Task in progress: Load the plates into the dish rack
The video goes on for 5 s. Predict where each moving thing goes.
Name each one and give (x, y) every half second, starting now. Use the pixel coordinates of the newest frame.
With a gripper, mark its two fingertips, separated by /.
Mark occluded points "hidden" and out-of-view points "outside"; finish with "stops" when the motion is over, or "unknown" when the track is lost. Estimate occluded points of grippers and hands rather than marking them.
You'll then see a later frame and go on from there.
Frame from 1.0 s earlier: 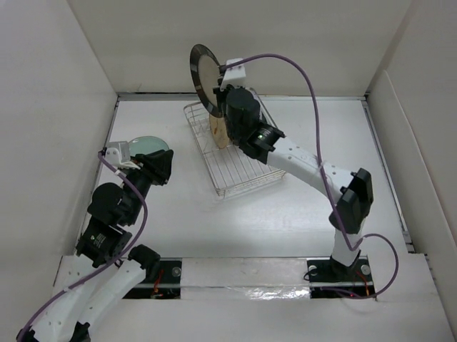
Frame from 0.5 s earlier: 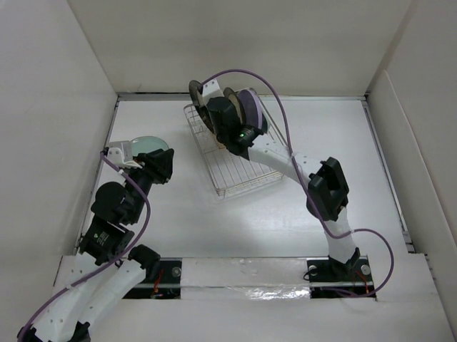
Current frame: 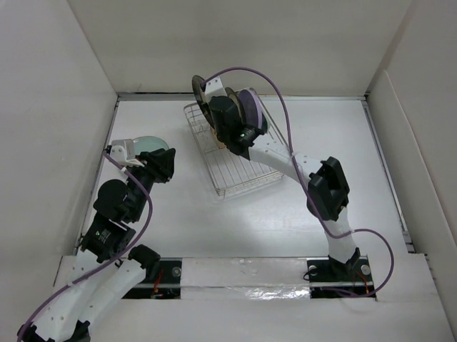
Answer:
dark-rimmed beige plate: (205, 103) (207, 109) (214, 122) (216, 123) (216, 123) (216, 123) (216, 123) (217, 123) stops
mint green flower plate: (144, 156) (144, 156) (144, 156) (144, 156) (144, 156) (144, 156) (144, 156) (146, 164) (151, 181) (154, 192) (159, 181)
robot's left gripper: (165, 148)/(174, 148) (166, 148)/(175, 148) (166, 148)/(175, 148) (166, 148)/(175, 148) (162, 148)/(164, 147) (154, 148)/(163, 148) stops
robot's right gripper: (222, 101)/(222, 101) (223, 108)/(223, 108) (225, 121)/(225, 121) (213, 111)/(233, 109) (176, 130)/(176, 130) (161, 167)/(174, 167) (158, 166)/(168, 169) (162, 167)/(162, 167) (178, 188)/(180, 188) (174, 188)/(177, 189) (178, 186)/(178, 186)

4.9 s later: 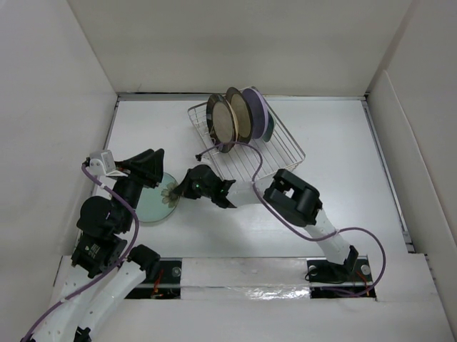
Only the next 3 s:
mint green flower plate: (153, 197) (186, 119) (213, 97) (214, 112) (212, 124) (214, 128) (216, 128)
robot's left gripper: (153, 148)/(162, 148) (152, 148)/(161, 147) (157, 147)/(166, 146) (158, 147)/(168, 146) (158, 147)/(168, 146) (155, 147)/(174, 146) (157, 146)/(179, 146)
robot's right gripper: (175, 190)/(175, 190) (202, 120)/(202, 120) (238, 86)/(238, 86) (226, 105)/(226, 105) (223, 116)/(223, 116) (208, 124)/(230, 119) (249, 106)/(277, 107)

